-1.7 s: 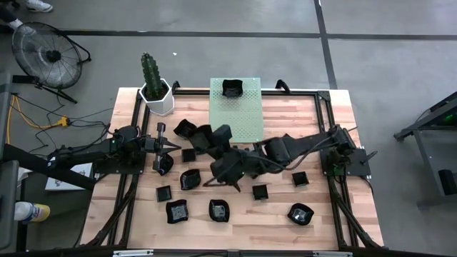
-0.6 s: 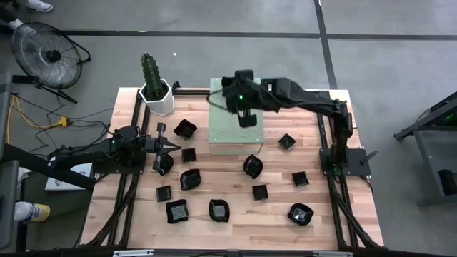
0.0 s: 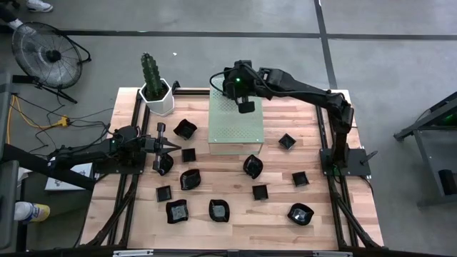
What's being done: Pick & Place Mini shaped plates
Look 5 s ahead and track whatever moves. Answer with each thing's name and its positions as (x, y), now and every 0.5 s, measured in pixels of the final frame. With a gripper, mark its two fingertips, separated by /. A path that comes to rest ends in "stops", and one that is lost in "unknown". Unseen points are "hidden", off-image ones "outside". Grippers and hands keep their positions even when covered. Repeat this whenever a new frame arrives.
robot's right gripper: (235, 87)/(235, 87) (232, 89)/(232, 89) (232, 91)/(232, 91) (232, 93)/(232, 93) (232, 94)/(232, 93) (233, 94)/(233, 90) (234, 95)/(235, 88) (256, 99)/(259, 93) (272, 105)/(277, 99) (279, 120)/(284, 116) (289, 139)/(294, 137)

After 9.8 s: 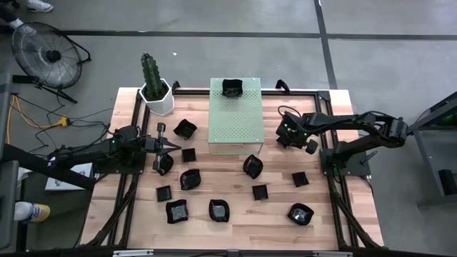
black square mini plate: (285, 141) (285, 141) (284, 141) (284, 139) (284, 134) (281, 122) (263, 116) (241, 112) (236, 111) stops
robot's right gripper: (289, 143)/(291, 145) (290, 144)/(290, 144) (290, 142)/(290, 142) (289, 141)/(289, 141) (290, 135)/(290, 135) (288, 122)/(288, 122) (266, 112)/(266, 112) (244, 111)/(244, 111) (238, 110)/(238, 110) stops

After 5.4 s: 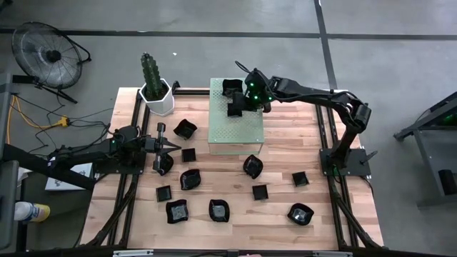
robot's right gripper: (239, 109)/(239, 109) (238, 109)/(240, 109) (242, 110)/(246, 110) (256, 129)/(260, 128) (274, 155)/(278, 154) (290, 170)/(294, 169) (299, 169)/(304, 168) (306, 171)/(311, 170) (307, 176)/(311, 175) stops

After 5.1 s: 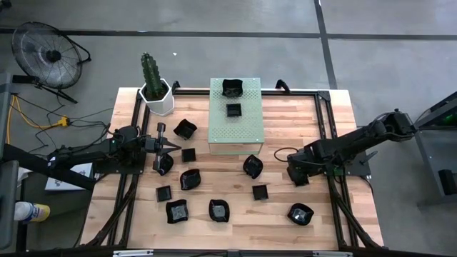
black square mini plate: (300, 178) (299, 179) (298, 179) (297, 179) (294, 178) (285, 179) (272, 175) (264, 160) (257, 139) (247, 124) (239, 114)
robot's right gripper: (304, 177)/(308, 176) (305, 177)/(307, 176) (305, 177)/(305, 177) (303, 176)/(303, 176) (300, 175)/(300, 175) (289, 176)/(289, 176) (275, 176)/(275, 176) (269, 158)/(269, 158) (261, 137)/(261, 137) (252, 121)/(252, 121) (244, 107)/(244, 107)

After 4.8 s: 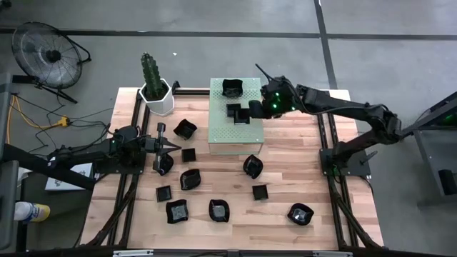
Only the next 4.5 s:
black square mini plate: (241, 116) (236, 111) (234, 107) (235, 107) (235, 108) (235, 107) (234, 108) stops
robot's right gripper: (247, 115)/(247, 115) (239, 104)/(239, 104) (239, 106)/(239, 106) (240, 106)/(240, 106) (240, 106)/(240, 106) (240, 105)/(240, 105) (240, 106)/(240, 106) (239, 107)/(239, 107) stops

